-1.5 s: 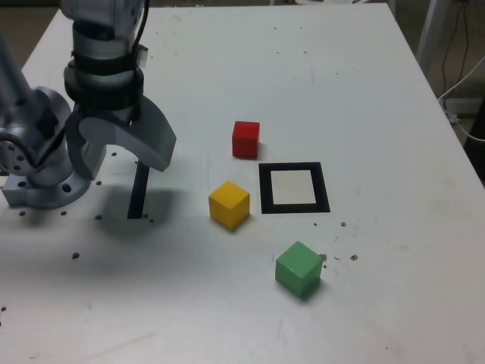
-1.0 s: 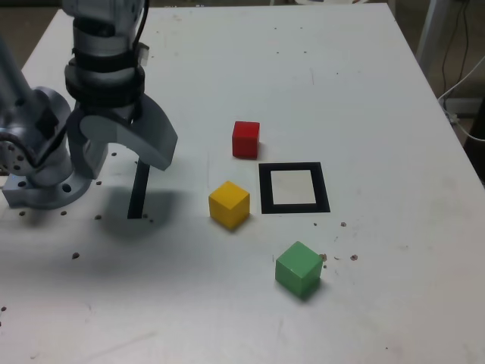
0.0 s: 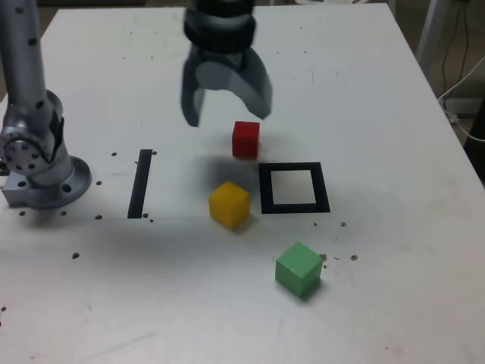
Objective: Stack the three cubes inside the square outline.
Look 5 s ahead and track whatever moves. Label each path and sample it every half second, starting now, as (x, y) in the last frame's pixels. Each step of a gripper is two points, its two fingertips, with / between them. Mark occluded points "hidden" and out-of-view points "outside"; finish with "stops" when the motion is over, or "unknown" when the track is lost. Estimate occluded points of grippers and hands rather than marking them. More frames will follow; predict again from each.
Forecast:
red cube: (246, 140) (246, 140) (246, 140) (241, 140) (236, 140) (253, 151) (271, 163) (289, 174) (293, 175) (296, 176) (298, 177)
gripper: (263, 130)/(203, 117) (272, 136)/(217, 124) (265, 155)/(224, 145) (258, 149)/(232, 144) (241, 147)/(226, 143) (260, 144)/(244, 142) (287, 176)/(270, 174) (300, 182)/(277, 180) (329, 186)/(281, 180) (335, 180)/(271, 172) (273, 139)/(205, 137)

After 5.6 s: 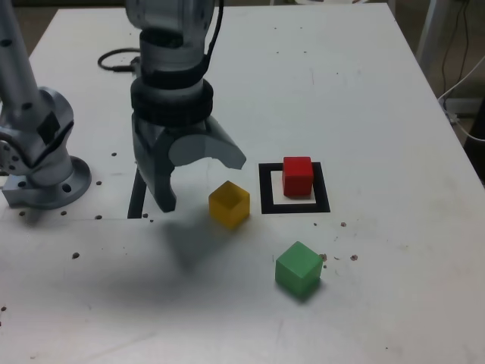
yellow cube: (229, 205) (229, 205) (230, 206) (229, 206) (240, 192) (258, 167) (278, 152) (299, 150) stops
gripper: (231, 182)/(166, 198) (245, 198)/(185, 216) (249, 206)/(201, 223) (241, 211)/(209, 223) (234, 212)/(216, 218) (242, 177)/(224, 182) (292, 158)/(272, 159) (304, 158)/(284, 159) (307, 160)/(288, 159) (306, 161)/(287, 160) (311, 162)/(288, 161)

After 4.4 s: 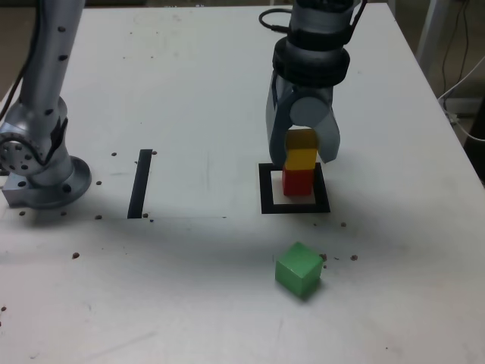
green cube: (299, 269) (299, 269) (299, 269) (299, 269) (299, 269) (299, 269) (299, 269) (299, 269) (299, 270) (295, 270) (294, 259)
gripper: (307, 160)/(288, 158) (309, 162)/(288, 160) (308, 164)/(284, 162) (335, 166)/(283, 161) (348, 163)/(281, 158) (303, 160)/(231, 165) (304, 244)/(234, 266) (322, 262)/(267, 285) (302, 271)/(271, 284) (299, 277)/(276, 288) (295, 269)/(277, 277)

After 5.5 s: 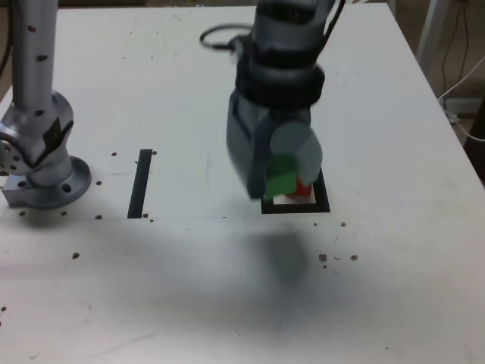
green cube: (277, 175) (296, 135) (303, 127) (299, 129) (300, 132) (301, 134) (301, 135) stops
gripper: (281, 183)/(261, 186) (300, 145)/(280, 146) (308, 138)/(288, 139) (301, 140)/(281, 141) (305, 144)/(284, 144) (342, 142)/(283, 141) (346, 140)/(278, 139) (300, 125)/(233, 134) (246, 124)/(186, 142) (175, 154)/(108, 149) (167, 179)/(101, 161)

